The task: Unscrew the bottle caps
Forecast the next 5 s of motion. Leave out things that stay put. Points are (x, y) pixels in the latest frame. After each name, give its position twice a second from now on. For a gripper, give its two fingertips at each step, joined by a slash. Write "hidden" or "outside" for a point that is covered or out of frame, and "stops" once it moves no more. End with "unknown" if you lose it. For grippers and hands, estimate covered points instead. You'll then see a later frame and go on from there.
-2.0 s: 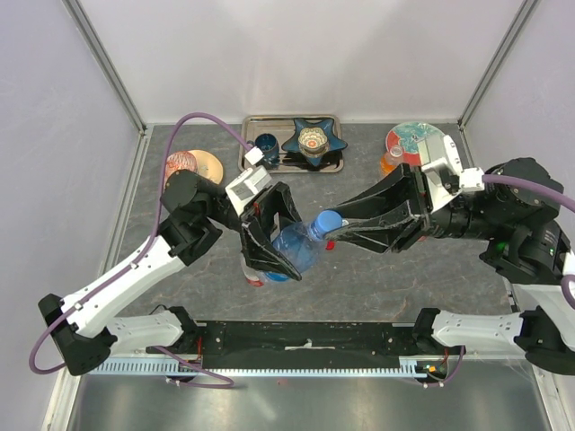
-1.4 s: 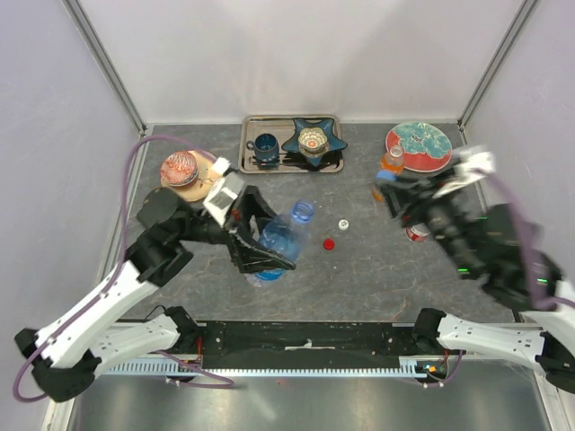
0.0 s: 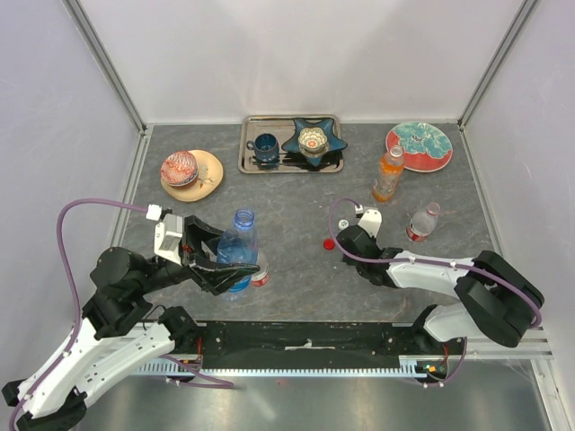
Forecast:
blue plastic bottle: (237, 255) (254, 245) (273, 232) (292, 221) (296, 222) (300, 222) (316, 203) (332, 180) hidden hidden hidden
robot's left gripper: (256, 240)/(260, 264) (258, 241)/(262, 264) (265, 234)/(272, 255) (305, 213)/(313, 230) (314, 210)/(321, 228) (316, 213)/(322, 231) (304, 196)/(319, 223) (219, 169)/(248, 189) (224, 200)/(251, 212) (219, 204)/(246, 216) (223, 204)/(250, 215)
robot's right gripper: (347, 250)/(354, 250) (344, 256)/(362, 257) (331, 173)/(360, 174) (314, 188)/(336, 173) (307, 192)/(331, 178) (307, 191)/(319, 184) (317, 185)/(328, 178) (353, 144)/(369, 143) (345, 147)/(358, 147) (350, 152)/(362, 153) (345, 153)/(363, 155)

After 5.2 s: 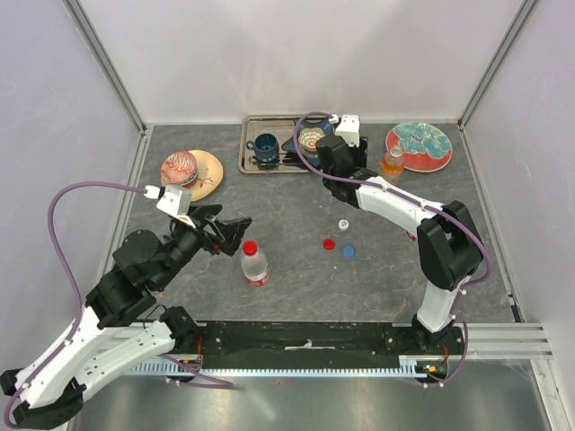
clear bottle with red label: (254, 267) (254, 267) (254, 267) (254, 267) (254, 267) (258, 261) (284, 226) (312, 222) (329, 218) (315, 216) (298, 215)
red bottle cap: (250, 247) (250, 247) (250, 247) hidden hidden hidden (308, 206) (344, 202) (380, 195) (361, 194) (338, 192)
robot's left gripper: (224, 205)/(251, 216) (225, 205)/(252, 216) (189, 199)/(221, 199) (156, 212)/(188, 207) (162, 218)/(193, 214) (167, 220)/(198, 218) (173, 196)/(207, 195) (239, 138)/(270, 154) (301, 178)/(302, 210) (309, 186)/(304, 217) (308, 198)/(300, 230)
robot's right gripper: (343, 154)/(363, 155) (339, 153)/(365, 155) (296, 163)/(326, 157) (236, 247)/(261, 225) (234, 251)/(257, 232) (245, 254)/(258, 245) (288, 214)/(301, 208) (326, 206)/(339, 202) (353, 200)/(362, 195) (313, 200)/(324, 192) (300, 199)/(311, 191)

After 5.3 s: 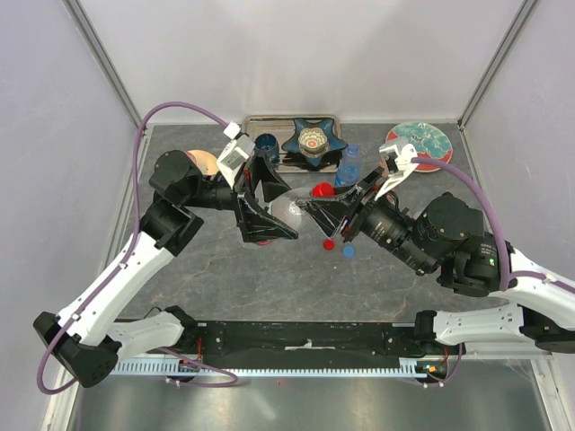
clear bottle with red label: (287, 215) (286, 217) (284, 220) (281, 226) (289, 202) (292, 200) (294, 199) (293, 201) (293, 204) (293, 214) (292, 233)
red bottle cap: (323, 191) (315, 192) (309, 194) (307, 194) (313, 164) hidden hidden hidden hidden hidden hidden
robot's left gripper: (306, 205)/(298, 234) (307, 216)/(300, 244) (305, 218)/(299, 249) (304, 221)/(301, 242) (306, 190)/(315, 208) (300, 184)/(319, 198) (301, 182)/(319, 197) (300, 184)/(318, 198) (300, 186)/(319, 201) (319, 211)/(325, 233) (324, 268)/(307, 289)
robot's right gripper: (299, 199)/(310, 191) (293, 202)/(304, 194) (288, 203)/(299, 195) (287, 205)/(299, 195) (311, 162)/(338, 151) (310, 153)/(342, 152) (305, 150)/(334, 150) (307, 150)/(330, 151) (312, 155)/(324, 155) (310, 177)/(319, 170) (309, 241)/(307, 223)

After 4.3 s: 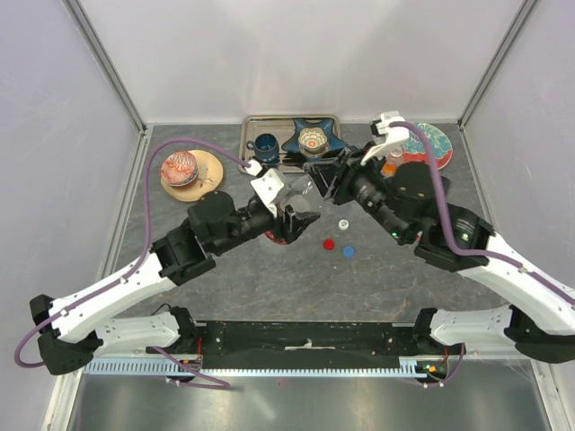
clear bottle with red label: (293, 207) (292, 227) (292, 246) (292, 261) (296, 237) (301, 213) (300, 201) (297, 201) (296, 206) (296, 228) (296, 259)
red bottle cap: hidden hidden hidden (322, 231) (321, 204) (319, 176) hidden hidden hidden hidden (331, 230)
robot's left gripper: (307, 196)/(321, 215) (327, 254)/(315, 277) (318, 276)/(298, 295) (319, 262)/(304, 283) (326, 235)/(320, 257) (322, 196)/(330, 216) (307, 182)/(324, 198) (304, 183)/(322, 198) (305, 188)/(322, 204) (326, 228)/(326, 252) (322, 263)/(305, 283)
robot's right gripper: (308, 164)/(319, 161) (309, 221)/(311, 205) (308, 255)/(303, 237) (306, 249)/(303, 221) (292, 218)/(305, 181) (317, 155)/(343, 145) (308, 149)/(337, 149) (305, 153)/(326, 153) (310, 157)/(321, 157) (318, 202)/(323, 190) (318, 246)/(315, 228)

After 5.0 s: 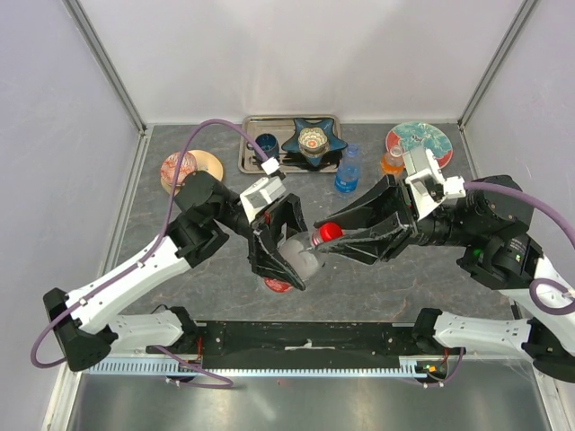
clear bottle with red label: (296, 260) (298, 240) (258, 229) (220, 231) (213, 235) (215, 234) (236, 229) (274, 223) (292, 225) stops
red bottle cap: (330, 232) (353, 205) hidden hidden hidden hidden (298, 260) stops
robot's left gripper: (323, 262)/(305, 283) (323, 246)/(309, 267) (278, 216)/(285, 235) (227, 215)/(240, 230) (224, 218)/(237, 232) (224, 219)/(238, 233) (240, 214)/(254, 226) (296, 215)/(303, 232) (310, 218)/(314, 237) stops
robot's right gripper: (317, 245)/(315, 226) (327, 221)/(328, 205) (350, 184)/(360, 178) (309, 257)/(318, 253) (294, 260)/(303, 257) (293, 261)/(311, 257) (281, 199)/(308, 194) (323, 190)/(344, 174) (299, 201)/(323, 185) (289, 203)/(312, 187) (286, 204)/(309, 187)

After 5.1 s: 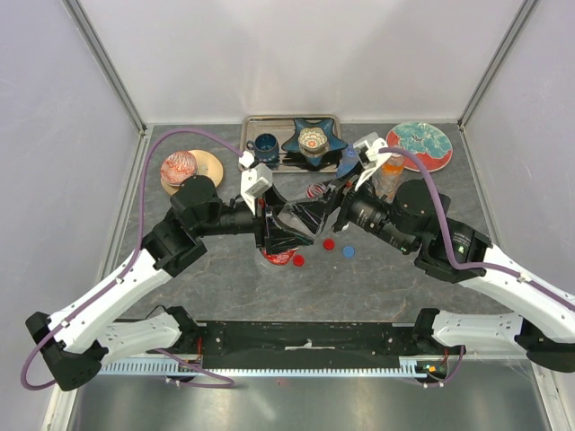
clear bottle with red label: (293, 226) (299, 217) (305, 208) (306, 190) hidden (304, 178) stops
robot's left gripper: (311, 221)/(313, 240) (310, 221)/(312, 240) (280, 198)/(300, 222) (194, 208)/(223, 215) (201, 227)/(227, 231) (196, 228)/(223, 232) (200, 228)/(227, 232) (202, 228)/(229, 232) (204, 228)/(231, 232) (205, 228)/(232, 233) (214, 224)/(245, 228)
robot's right gripper: (288, 202)/(310, 186) (299, 192)/(308, 185) (313, 183)/(324, 177) (303, 159)/(317, 157) (299, 154)/(310, 153) (300, 148)/(310, 147) (300, 149)/(312, 148) (297, 154)/(316, 152) (297, 155)/(317, 154) (289, 147)/(319, 145) (328, 149)/(366, 144)

